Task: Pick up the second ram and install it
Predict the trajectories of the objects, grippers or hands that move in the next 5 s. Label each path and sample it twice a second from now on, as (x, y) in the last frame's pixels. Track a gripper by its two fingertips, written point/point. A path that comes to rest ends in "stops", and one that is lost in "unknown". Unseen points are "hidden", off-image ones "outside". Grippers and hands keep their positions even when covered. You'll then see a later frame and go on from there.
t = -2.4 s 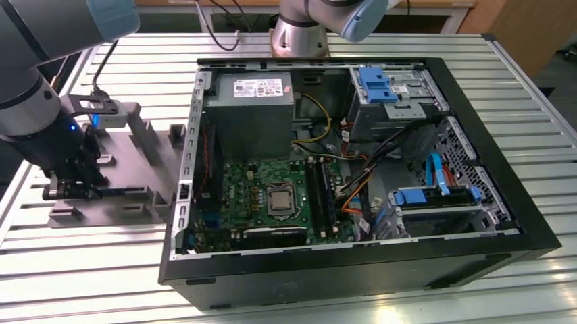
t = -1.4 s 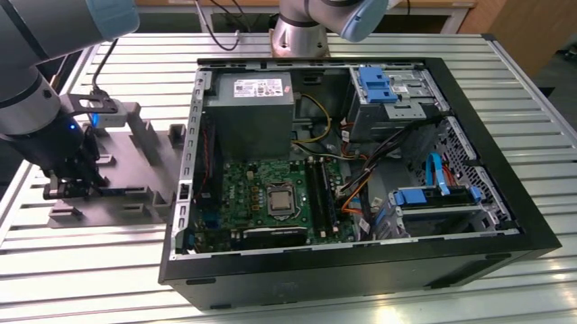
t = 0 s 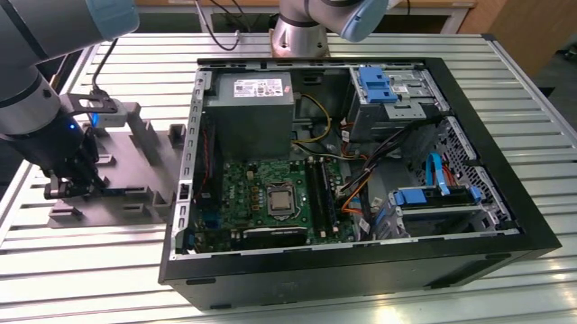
RAM stick: (104, 193) (104, 192) (104, 192) (104, 192) (104, 192) (103, 191) (101, 190) (99, 188) (96, 185) (94, 182) (92, 180)
gripper: (101, 190)/(100, 195) (101, 191)/(100, 195) (101, 192)/(100, 193) (101, 192)/(101, 193) (101, 192)/(101, 193) (100, 192)/(100, 193) (99, 190)/(99, 191) (97, 188)/(97, 189) (95, 186)/(94, 187) (92, 183)/(91, 184) (89, 180)/(89, 181)

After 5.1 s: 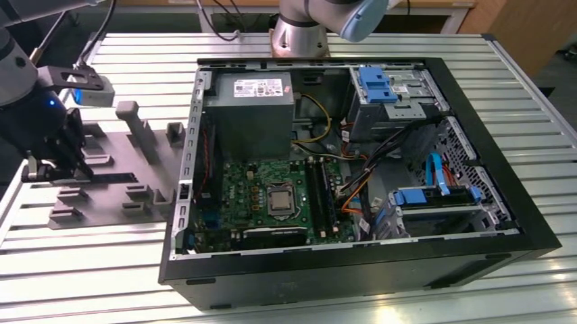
RAM stick: (92, 179) (90, 177) (88, 175) (87, 172) (84, 169) (82, 166) (79, 163) (77, 160) (73, 157) (69, 154) (62, 147)
gripper: (89, 180)/(88, 181) (86, 177)/(86, 178) (84, 175)/(84, 176) (82, 173)/(81, 174) (79, 170)/(79, 171) (76, 167)/(76, 168) (73, 164)/(73, 165) (70, 161)/(70, 162) (68, 158)/(67, 159) (65, 155)/(64, 156) (57, 147)/(56, 148)

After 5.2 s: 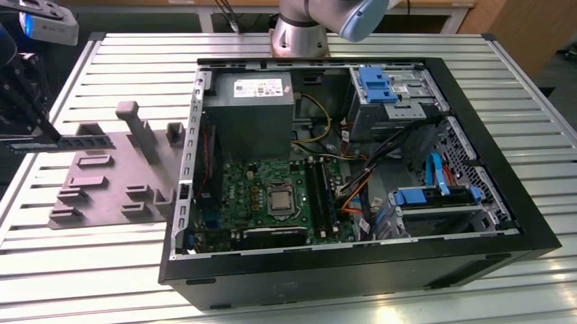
RAM stick: (59, 144) (56, 140) (53, 136) (49, 133) (45, 129) (41, 124) (37, 120) (33, 115) (29, 111) (25, 107) (21, 103)
gripper: (55, 145)/(55, 146) (51, 141)/(51, 142) (47, 137)/(47, 138) (44, 133)/(43, 134) (39, 129)/(39, 130) (35, 125)/(35, 126) (31, 121)/(31, 122) (27, 116)/(26, 118) (23, 112)/(23, 114) (20, 109)/(19, 110) (15, 104)/(15, 105)

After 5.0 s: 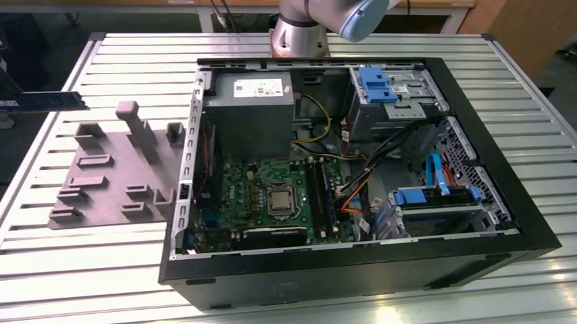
RAM stick: (21, 103) (16, 97) (12, 93) (9, 88) (10, 87) (13, 87) (17, 87) (22, 87) (28, 87) (36, 87) (45, 87)
gripper: (15, 104)/(15, 105) (11, 99)/(10, 100) (6, 94)/(5, 95) (2, 90)/(1, 91) (2, 89)/(1, 90) (4, 89)/(3, 90) (9, 89)/(8, 90) (15, 89)/(14, 90) (21, 89)/(20, 90) (29, 88)/(28, 90) (38, 88)/(38, 89)

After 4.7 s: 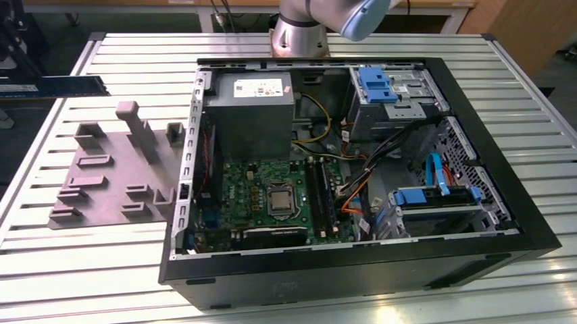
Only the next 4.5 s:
RAM stick: (40, 87) (49, 87) (58, 86) (69, 86) (80, 86) (90, 86) (101, 86) (112, 86) (124, 85) (138, 85)
gripper: (33, 88)/(32, 89) (42, 88)/(41, 89) (52, 88)/(51, 89) (63, 87)/(62, 89) (74, 87)/(73, 88) (85, 87)/(84, 88) (96, 87)/(95, 88) (106, 86)/(105, 87) (118, 86)/(118, 87) (132, 86)/(131, 87)

